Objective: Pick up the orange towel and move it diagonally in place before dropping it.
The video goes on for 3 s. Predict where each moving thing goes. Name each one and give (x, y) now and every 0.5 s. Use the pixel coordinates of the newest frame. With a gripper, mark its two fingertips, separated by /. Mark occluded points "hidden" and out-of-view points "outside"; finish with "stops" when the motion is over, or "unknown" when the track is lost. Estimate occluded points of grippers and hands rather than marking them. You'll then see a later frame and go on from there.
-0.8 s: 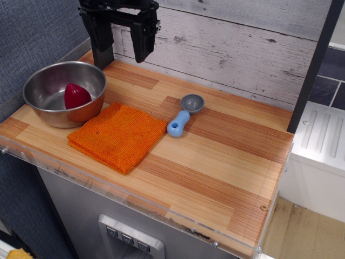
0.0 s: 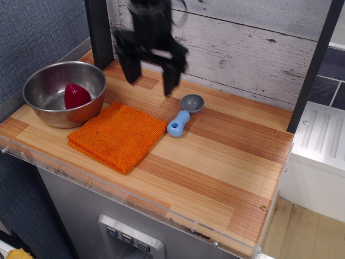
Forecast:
orange towel: (117, 137) (117, 137) (118, 137) (113, 133) (111, 135) (116, 142) (121, 143)
gray scoop with blue handle: (185, 114) (185, 114) (182, 114) (159, 94) (150, 93) (170, 114) (184, 124)
black robot gripper: (132, 83)/(168, 95) (152, 113)/(186, 127) (165, 125)/(183, 133) (142, 103)/(160, 110) (133, 102)/(151, 109) (153, 125)/(171, 132) (168, 135)/(185, 142)

